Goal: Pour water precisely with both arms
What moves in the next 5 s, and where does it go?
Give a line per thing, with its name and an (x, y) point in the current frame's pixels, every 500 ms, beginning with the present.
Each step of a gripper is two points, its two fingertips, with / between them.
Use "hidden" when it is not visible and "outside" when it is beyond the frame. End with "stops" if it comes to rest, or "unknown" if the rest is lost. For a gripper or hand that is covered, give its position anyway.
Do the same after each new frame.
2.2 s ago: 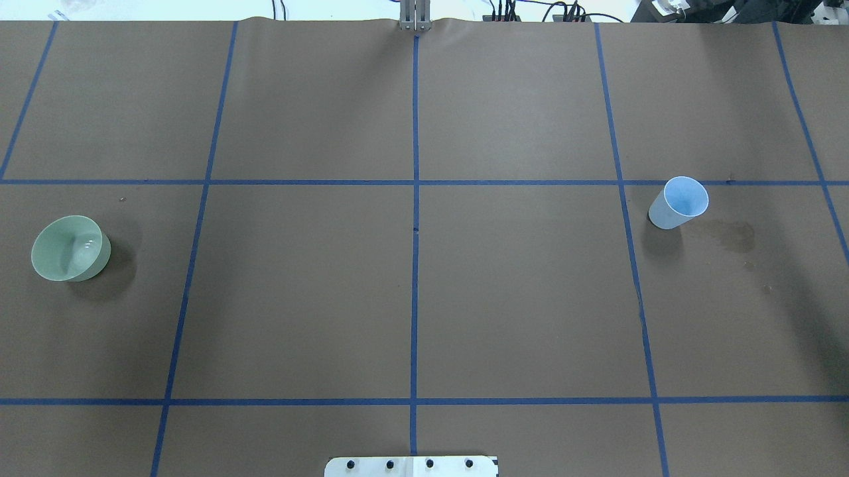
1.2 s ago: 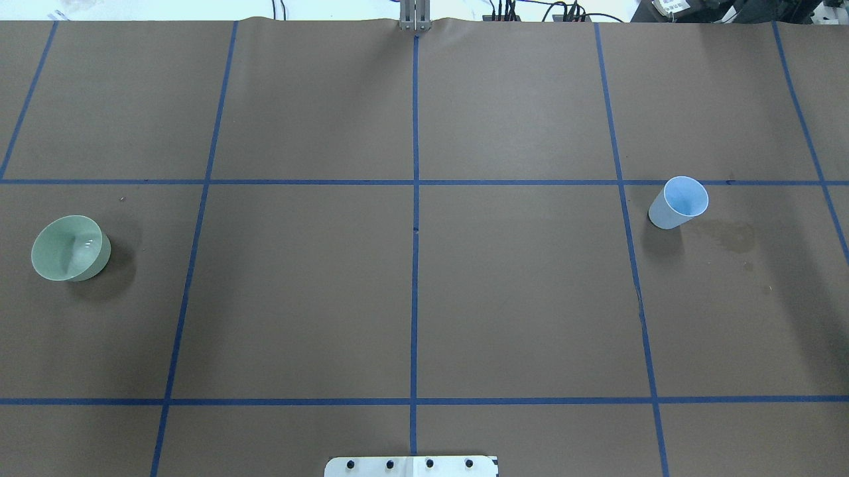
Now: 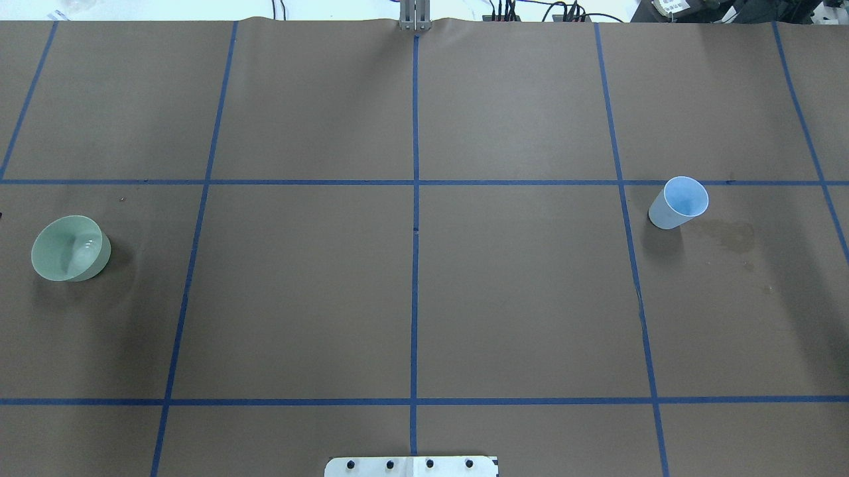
pale green bowl: (70, 249) (70, 249) (70, 249) (81, 237) (179, 222) (308, 207) (384, 224) (412, 246) (421, 234) (410, 213) (411, 211)
robot's left gripper: outside outside/(36, 241) (17, 242)/(52, 244) (46, 238)/(50, 239) (137, 200)/(138, 199) (281, 205)/(282, 205) (357, 235)/(358, 235) (377, 252)/(379, 252) (388, 239)/(389, 239) (376, 218)/(378, 218) (379, 219)/(380, 218)

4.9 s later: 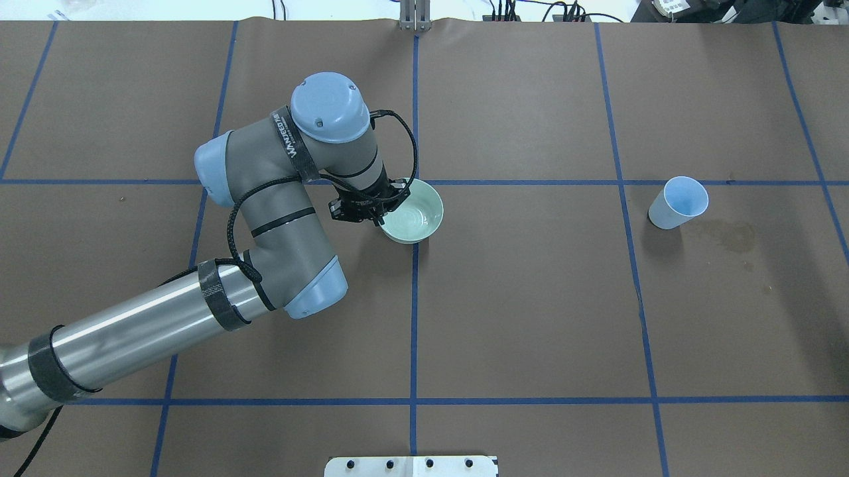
robot's left gripper: (378, 219)/(379, 219) (382, 219)/(383, 219) (384, 223)/(385, 223) (380, 233)/(400, 226) (341, 210)/(391, 190) (173, 216)/(229, 211) (140, 217)/(196, 214) (139, 216)/(196, 213) (146, 215)/(203, 212) stops
robot's right gripper: outside outside outside outside outside outside (770, 217)/(802, 196) (713, 216)/(746, 191) (694, 224)/(726, 197) (687, 225)/(717, 201) (668, 218)/(699, 196)

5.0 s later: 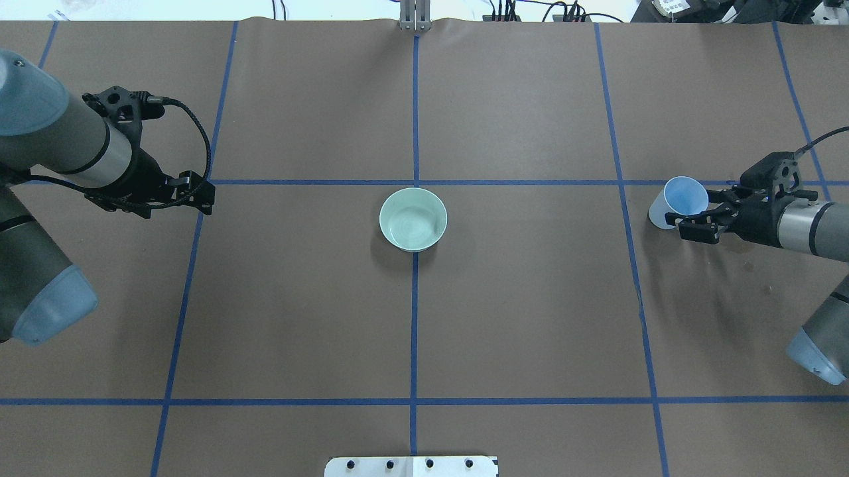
light blue cup: (678, 203) (677, 203) (674, 200) (660, 184) (632, 159) (572, 150) (481, 171) (463, 186) (458, 192) (455, 197) (448, 195)
robot's right gripper: (667, 217)/(698, 196) (655, 212)/(684, 191) (646, 208)/(673, 189) (640, 192)/(665, 175) (605, 159)/(634, 143) (529, 164)/(562, 146) (469, 194)/(501, 172) (446, 202)/(472, 175) (439, 210)/(457, 178) (447, 214)/(457, 178) (442, 209)/(446, 173)

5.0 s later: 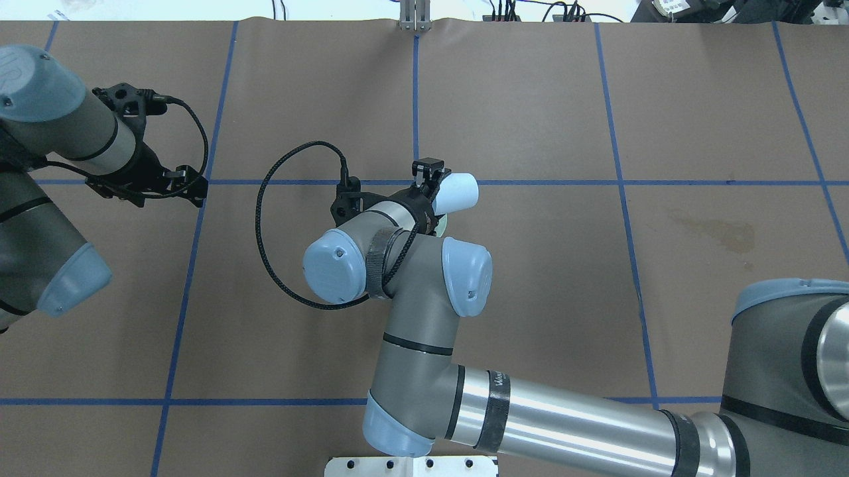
light blue cup: (447, 195) (452, 195) (448, 194) (443, 193) (482, 183) (554, 176) (668, 185) (751, 220) (771, 236) stops
robot's right gripper: (442, 209)/(446, 173) (448, 210)/(447, 173) (451, 210)/(447, 173) (438, 208)/(440, 171) (466, 208)/(486, 173) (537, 192)/(569, 164) (664, 199)/(696, 176) (728, 229)/(757, 209) (746, 243)/(774, 224) (743, 245)/(771, 226) (742, 250)/(771, 230)

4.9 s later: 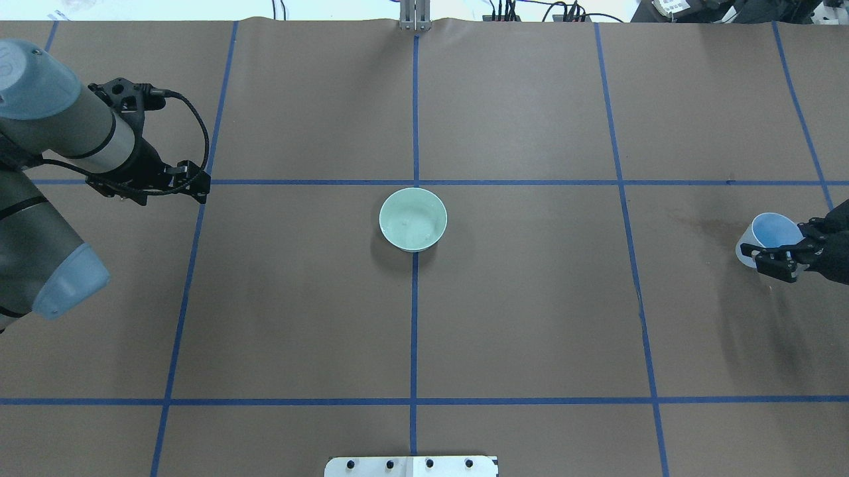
pale green bowl: (413, 220) (413, 220) (413, 220) (413, 220) (413, 220) (413, 220) (413, 220) (413, 220) (412, 215) (411, 209) (344, 184)
robot's left gripper: (148, 199)/(202, 198) (148, 199)/(203, 198) (148, 199)/(202, 198) (149, 199)/(203, 197) (156, 197)/(210, 194) (241, 209)/(294, 202) (326, 212)/(377, 206) (346, 219)/(393, 214) (361, 226)/(395, 222) (379, 212)/(380, 212) (273, 177)/(274, 177)
robot's right gripper: (743, 249)/(771, 229) (741, 252)/(773, 230) (739, 254)/(774, 230) (739, 254)/(773, 228) (757, 244)/(790, 219) (794, 226)/(828, 205) (809, 202)/(845, 192) (826, 194)/outside (837, 204)/outside (842, 210)/outside (844, 210)/outside

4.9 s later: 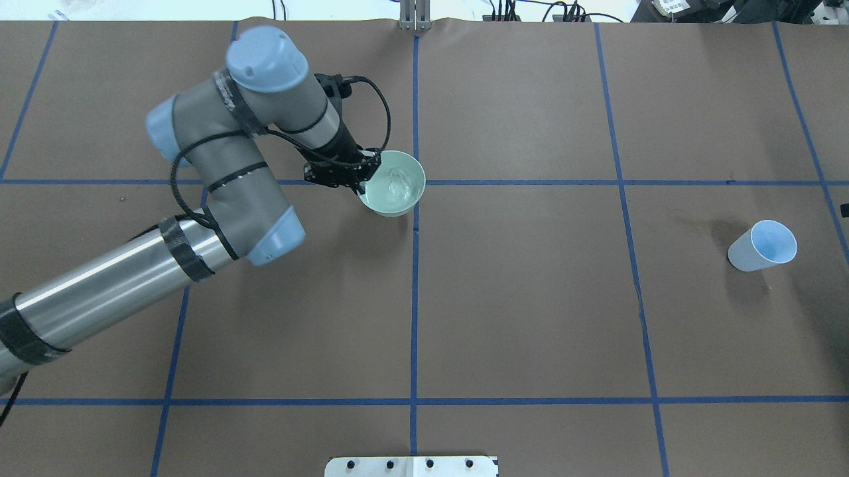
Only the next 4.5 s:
pale green bowl: (391, 184) (175, 190) (93, 232) (77, 248) stops
robot's left gripper: (310, 178)/(311, 178) (140, 191)/(141, 191) (66, 233)/(67, 233) (46, 249)/(47, 249) (27, 239)/(50, 240) (7, 193)/(47, 194) outside/(12, 174) outside outside outside
robot's right gripper: (844, 211)/outside (842, 207)/outside (841, 204)/outside (839, 202)/outside (836, 199)/outside (829, 165)/outside (846, 121)/outside outside stops

